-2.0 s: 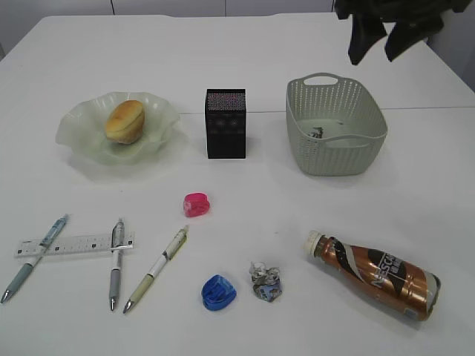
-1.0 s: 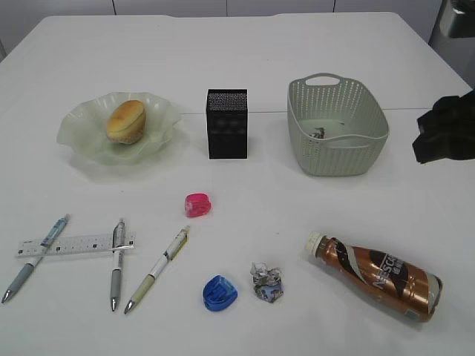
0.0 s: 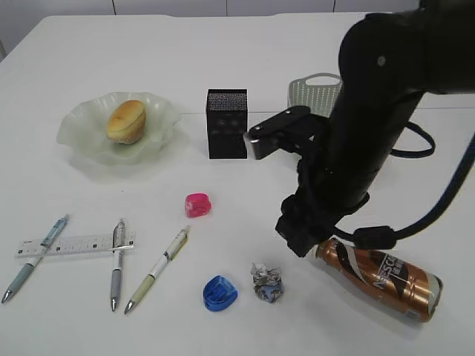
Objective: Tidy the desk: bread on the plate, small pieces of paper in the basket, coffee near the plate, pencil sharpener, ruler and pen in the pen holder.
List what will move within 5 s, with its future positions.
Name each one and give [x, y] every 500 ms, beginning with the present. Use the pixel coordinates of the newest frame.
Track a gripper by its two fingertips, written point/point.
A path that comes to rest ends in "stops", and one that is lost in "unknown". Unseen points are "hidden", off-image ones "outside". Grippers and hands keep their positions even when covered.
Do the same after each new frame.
crumpled paper ball: [266, 282] [266, 282] [266, 282] [267, 282] [269, 284] [271, 282] [257, 237] [240, 181] [223, 124] [280, 96] [343, 70]
robot's right gripper: [295, 252]/[318, 231] [272, 261]/[287, 236] [260, 283]/[271, 254] [256, 290]/[267, 262] [258, 297]/[269, 269] [264, 285]/[264, 284] [250, 242]/[250, 242] [219, 179]/[220, 179] [211, 122]/[212, 122] [304, 65]/[305, 65] [343, 62]/[344, 62]

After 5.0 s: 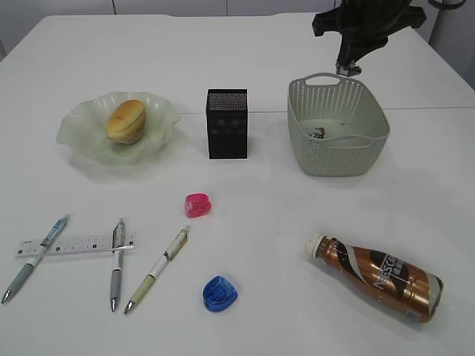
crumpled paper ball: [348, 67] [340, 102] [331, 136] [334, 143] stops
robot's right gripper: [342, 64]/[343, 64] [343, 75]/[346, 75] [328, 72]/[360, 69] [338, 93]/[372, 89] [327, 95]/[360, 95] [338, 34]/[376, 36] outside/[403, 0] [364, 68]/[403, 67] [356, 122]/[393, 117] [381, 190]/[412, 170] [383, 190]/[413, 169]

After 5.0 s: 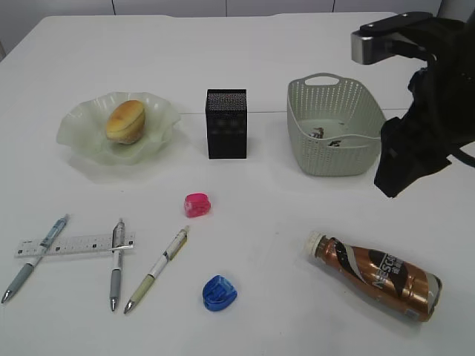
robot's right gripper: [385, 190]/[415, 168] [401, 184]/[432, 161] [407, 197]/[444, 172] [410, 208]/[432, 174] [414, 258]/[425, 220] [423, 291]/[434, 252] [421, 292]/[433, 253] [411, 290]/[428, 250] [406, 284]/[423, 251] [402, 288]/[422, 253] [396, 288]/[417, 254]

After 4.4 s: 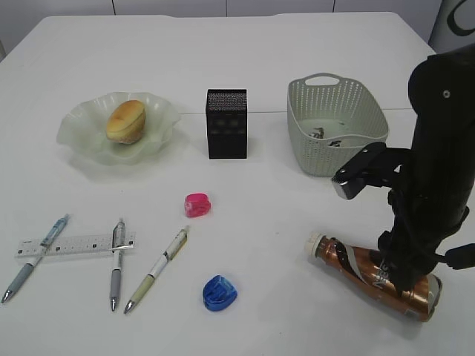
brown Nescafe coffee bottle: [377, 276] [377, 276] [378, 276] [378, 277] [378, 277] [379, 276] [378, 273] [374, 261] [363, 252] [359, 199] [344, 166]
robot's right gripper: [402, 286]/[423, 252] [397, 288]/[418, 254] [399, 301]/[420, 267] [397, 305]/[417, 270] [395, 312]/[415, 277] [393, 322]/[413, 288] [398, 316]/[413, 291] [405, 319]/[419, 297] [356, 306]/[381, 294] [353, 243]/[379, 232] [342, 218]/[365, 206]

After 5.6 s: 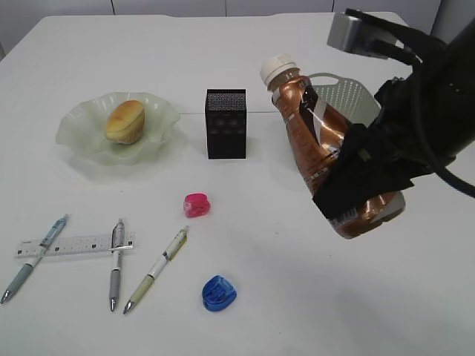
brown Nescafe coffee bottle: [332, 151] [320, 126] [308, 116] [291, 100] [276, 79] [252, 29] [245, 8] stops
robot's left gripper: outside outside [10, 120]/[33, 116] [44, 78]/[63, 68] [101, 12]/outside outside outside outside outside outside outside
robot's right gripper: [324, 209]/[345, 198] [308, 191]/[328, 180] [295, 184]/[313, 174] [275, 171]/[292, 162] [251, 148]/[268, 146] [214, 84]/[231, 96] [204, 58]/[221, 75] stops

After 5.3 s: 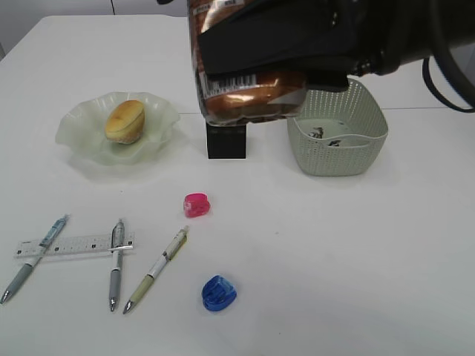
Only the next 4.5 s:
robot's right gripper: [204, 58]/[220, 76] [204, 58]/[220, 76] [204, 59]/[221, 76] [206, 64]/[223, 79] [207, 64]/[224, 80] [204, 63]/[226, 85] [202, 59]/[227, 84] [198, 51]/[231, 91] [207, 71]/[235, 98] [210, 60]/[237, 86]

